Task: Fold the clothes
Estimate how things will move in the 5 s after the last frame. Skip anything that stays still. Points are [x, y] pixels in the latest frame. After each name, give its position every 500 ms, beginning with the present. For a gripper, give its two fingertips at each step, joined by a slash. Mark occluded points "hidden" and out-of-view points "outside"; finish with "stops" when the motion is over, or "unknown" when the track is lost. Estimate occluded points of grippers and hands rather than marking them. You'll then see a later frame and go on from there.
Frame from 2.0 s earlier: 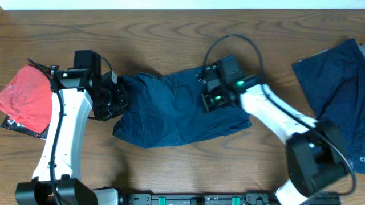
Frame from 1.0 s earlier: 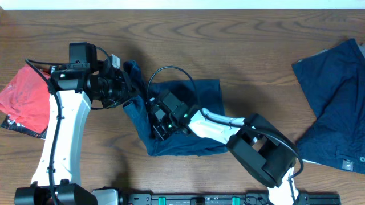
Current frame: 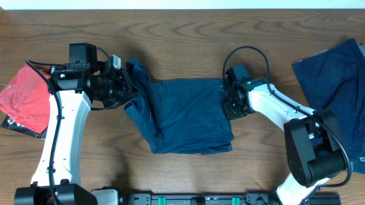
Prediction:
navy blue shorts: [181, 114] [188, 112] [193, 113] [195, 114] [195, 114] [195, 115] [195, 115] [194, 116] [201, 112] [208, 106] [208, 106]
robot's left gripper: [139, 91]/[140, 91] [154, 86]/[155, 86] [189, 94]/[190, 94] [196, 93]/[197, 93] [198, 96]/[204, 94] [170, 81]/[183, 77] [163, 99]/[175, 96] [158, 119]/[170, 116] [157, 140]/[170, 137] [156, 89]/[181, 90] [166, 85]/[185, 89]
robot's right gripper: [231, 114]/[232, 113] [228, 114]/[229, 114] [228, 115]/[229, 115] [222, 121]/[222, 120] [226, 124]/[227, 124] [247, 82]/[252, 81] [210, 121]/[213, 121] [211, 143]/[217, 143] [239, 109]/[246, 109] [240, 87]/[249, 87] [232, 100]/[242, 99]

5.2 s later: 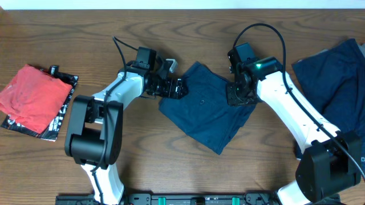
navy blue shorts: [208, 106] [207, 119] [206, 127] [210, 130] [215, 135] [146, 89] [84, 79] [61, 89] [60, 92] stops
robot's left gripper: [169, 89]/[188, 92] [181, 109]/[181, 109] [177, 106]/[194, 104] [183, 101]/[199, 102] [196, 112]/[196, 112] [138, 80]/[138, 80] [39, 73]/[40, 73] [24, 87]/[34, 76] [21, 96]/[38, 73] [20, 95]/[38, 72] [97, 71]/[121, 62]
robot's right gripper: [233, 101]/[242, 101] [234, 102]/[244, 101] [235, 102]/[244, 101] [235, 102]/[245, 101] [235, 102]/[245, 101] [238, 101]/[248, 101] [238, 102]/[248, 102] [239, 103]/[249, 102] [239, 103]/[249, 102] [239, 104]/[249, 103] [235, 88]/[253, 92]

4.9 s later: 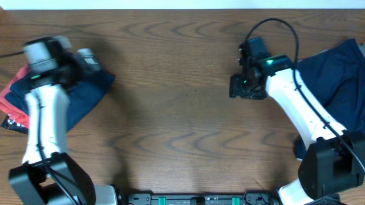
robot's left gripper: [77, 72]/[100, 59] [131, 113]/[157, 111] [123, 127]/[151, 125] [103, 111]/[137, 112] [110, 129]/[139, 128] [111, 130]/[141, 128] stops
robot's right gripper: [232, 92]/[248, 93] [254, 100]/[277, 107] [257, 108]/[282, 115] [271, 104]/[303, 107] [283, 117]/[317, 123] [281, 124]/[315, 129] [282, 136]/[316, 142] [276, 118]/[309, 119] [272, 110]/[306, 110] [269, 114]/[301, 113] [269, 114]/[301, 113]

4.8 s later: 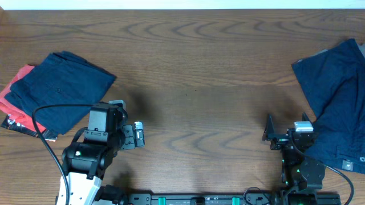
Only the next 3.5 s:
robot's left gripper: [112, 131]/[141, 129] [112, 131]/[141, 129] [100, 132]/[131, 129] [97, 125]/[126, 121] [97, 115]/[127, 114] stops

